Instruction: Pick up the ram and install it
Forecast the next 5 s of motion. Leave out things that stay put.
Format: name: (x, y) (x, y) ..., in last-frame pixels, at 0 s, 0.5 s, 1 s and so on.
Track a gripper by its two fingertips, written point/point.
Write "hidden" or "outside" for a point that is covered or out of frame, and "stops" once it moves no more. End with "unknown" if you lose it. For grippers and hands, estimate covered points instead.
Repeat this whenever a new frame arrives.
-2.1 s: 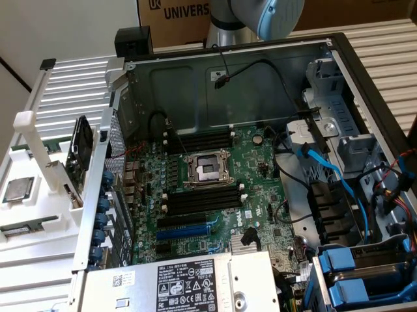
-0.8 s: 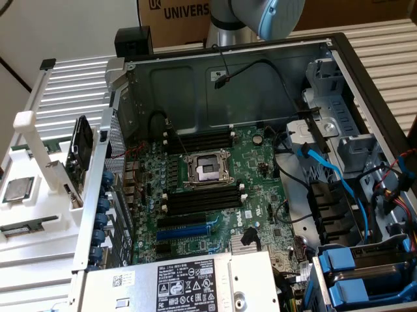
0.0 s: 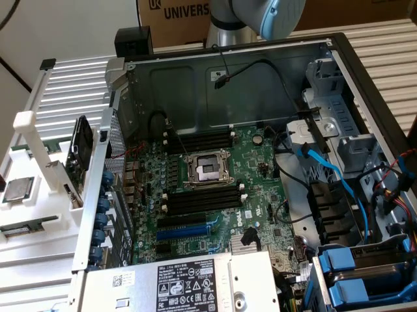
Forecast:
black robot gripper: (2, 186)/(1, 190) (6, 193)/(4, 198) (10, 200)/(8, 205) (14, 208)/(12, 213) (16, 212)/(14, 217) (17, 214)/(14, 219) (18, 216)/(15, 220) (18, 218)/(16, 222) (18, 218)/(16, 222) (18, 218)/(16, 222) (19, 215)/(15, 226)

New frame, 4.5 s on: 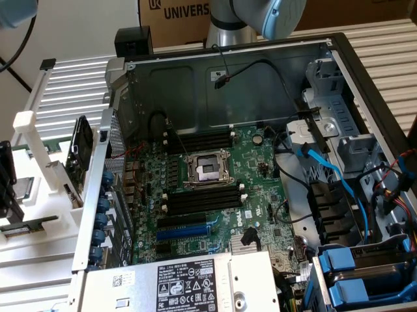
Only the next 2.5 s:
black robot gripper: (18, 218)/(16, 222) (19, 215)/(15, 226) (21, 214)/(15, 229) (22, 216)/(17, 230) (24, 218)/(19, 232) (26, 219)/(21, 233)

